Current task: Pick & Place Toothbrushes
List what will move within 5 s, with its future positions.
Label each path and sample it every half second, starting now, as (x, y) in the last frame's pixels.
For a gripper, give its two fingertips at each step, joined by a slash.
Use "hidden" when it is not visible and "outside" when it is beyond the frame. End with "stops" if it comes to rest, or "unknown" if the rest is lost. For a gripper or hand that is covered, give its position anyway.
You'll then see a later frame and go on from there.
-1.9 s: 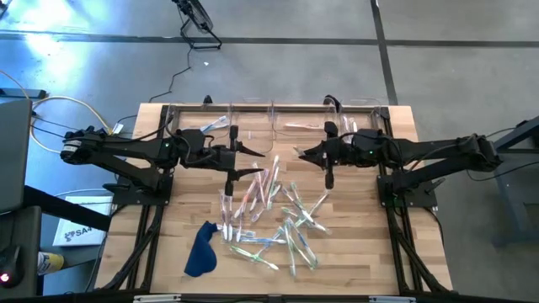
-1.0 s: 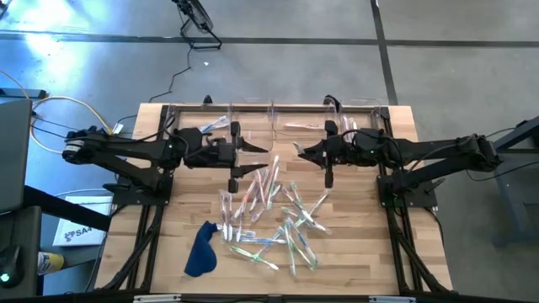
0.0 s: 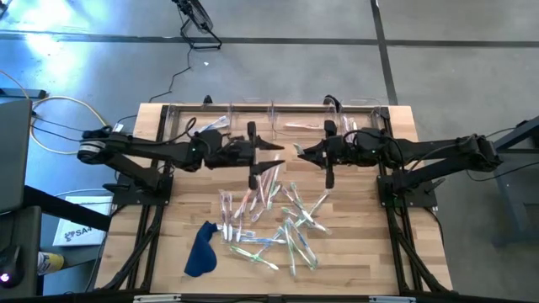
wrapped green toothbrush: (301, 152) (301, 155) (301, 155) (297, 156) (291, 157) (290, 155) (290, 155) (287, 150) (283, 143) (278, 135) (271, 134)
robot's left gripper: (285, 148)/(286, 160) (290, 146)/(291, 158) (291, 148)/(290, 160) (291, 149)/(291, 162) (297, 149)/(296, 161) (297, 151)/(296, 161) (296, 154)/(296, 156) (295, 150)/(295, 152) (292, 139)/(292, 140) (283, 133)/(283, 134) (268, 114)/(268, 115)
robot's right gripper: (298, 155)/(298, 154) (298, 157)/(298, 156) (298, 157)/(298, 156) (296, 158)/(296, 157) (288, 160)/(288, 159) (288, 157)/(288, 156) (288, 157)/(288, 156) (291, 159)/(292, 147) (308, 153)/(312, 139) (310, 154)/(312, 145) (310, 156)/(311, 151)

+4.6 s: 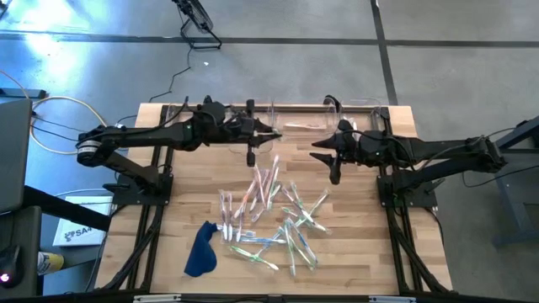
wrapped green toothbrush: (277, 134) (269, 134) (261, 134) (254, 135) (253, 139) stops
robot's left gripper: (282, 132)/(282, 134) (261, 110)/(262, 111) (254, 115)/(254, 116) (255, 124)/(256, 124) (254, 130)/(255, 131) (253, 130)/(256, 133) (253, 130)/(257, 134) (254, 127)/(258, 132) (263, 119)/(266, 125) (272, 121)/(273, 129) (274, 131)/(274, 140)

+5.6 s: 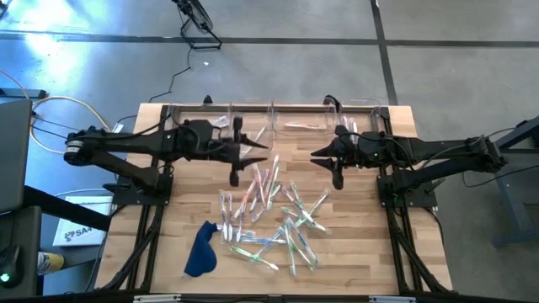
robot's left gripper: (269, 149)/(268, 158) (265, 169)/(263, 179) (263, 173)/(261, 182) (262, 174)/(260, 183) (259, 167)/(257, 177) (257, 170)/(255, 180) (258, 170)/(257, 179) (261, 172)/(261, 181) (263, 164)/(266, 171) (258, 177)/(263, 181) (262, 190)/(267, 193)
robot's right gripper: (310, 160)/(311, 156) (310, 165)/(310, 160) (306, 164)/(306, 159) (294, 171)/(294, 167) (294, 175)/(293, 171) (294, 176)/(293, 171) (294, 176)/(293, 171) (296, 177)/(295, 172) (302, 172)/(301, 167) (304, 162)/(304, 157) (305, 165)/(305, 160)

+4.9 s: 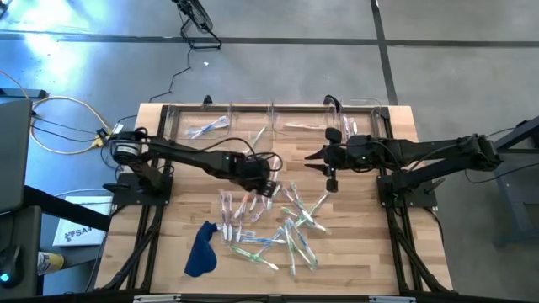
wrapped orange toothbrush: (260, 184) (260, 184) (260, 184) (261, 184) (262, 184) (265, 183) (274, 172) (290, 151) (314, 122) (319, 119) (319, 121)
robot's left gripper: (261, 187)/(266, 190) (257, 192)/(262, 194) (259, 192)/(264, 195) (255, 187)/(260, 189) (259, 189)/(265, 191) (262, 192)/(266, 194) (270, 182)/(271, 183) (292, 146)/(292, 147) (315, 120)/(315, 120) (315, 123)/(315, 124) (315, 128)/(315, 128)
robot's right gripper: (305, 164)/(305, 159) (306, 165)/(306, 160) (307, 166)/(307, 161) (307, 166)/(307, 161) (309, 167)/(309, 162) (309, 167)/(309, 162) (308, 167)/(309, 162) (316, 156)/(316, 151) (320, 128)/(321, 123) (313, 125)/(315, 120) (322, 124)/(323, 119)

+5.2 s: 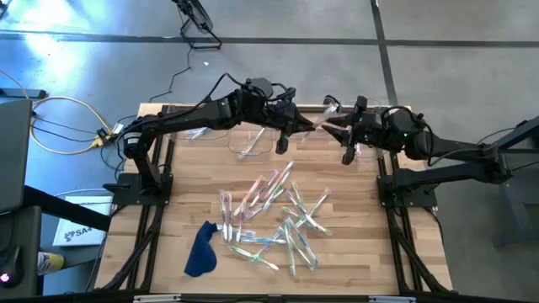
wrapped orange toothbrush: (320, 122) (322, 124) (321, 123) (321, 122) (317, 122) (308, 121) (300, 120) (300, 123) stops
robot's left gripper: (316, 128)/(315, 129) (319, 131)/(319, 131) (319, 131)/(319, 132) (319, 131)/(318, 133) (309, 120)/(308, 130) (281, 106)/(280, 116) (261, 102)/(259, 114) (260, 107)/(258, 119) (260, 103)/(258, 115) stops
robot's right gripper: (321, 127)/(322, 122) (318, 129)/(319, 124) (317, 127)/(318, 124) (316, 127)/(316, 126) (316, 128)/(316, 127) (309, 124)/(309, 124) (298, 118)/(298, 118) (306, 119)/(306, 119) (306, 120)/(306, 119) (305, 121)/(305, 118) (304, 111)/(305, 106)

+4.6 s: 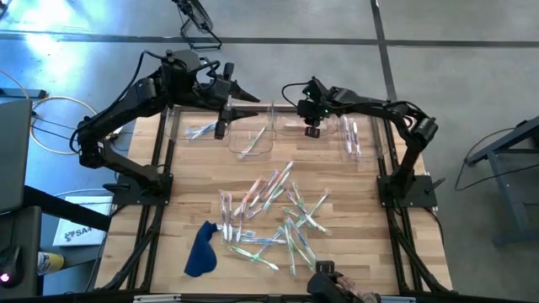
robot's left gripper: (260, 102)/(259, 113) (260, 98)/(259, 110) (259, 95)/(259, 107) (267, 100)/(267, 112) (271, 107)/(272, 118) (269, 107)/(270, 118) (257, 125)/(257, 128) (251, 135)/(251, 136) (251, 136)/(251, 137) (248, 149)/(248, 150) (232, 181)/(232, 181)
robot's right gripper: (305, 121)/(305, 117) (301, 109)/(302, 105) (300, 101)/(301, 98) (300, 109)/(300, 108) (309, 112)/(309, 112) (323, 119)/(323, 119) (322, 124)/(322, 124) (319, 137)/(319, 137) (317, 141)/(317, 141) (318, 146)/(318, 146) (318, 146)/(318, 146)

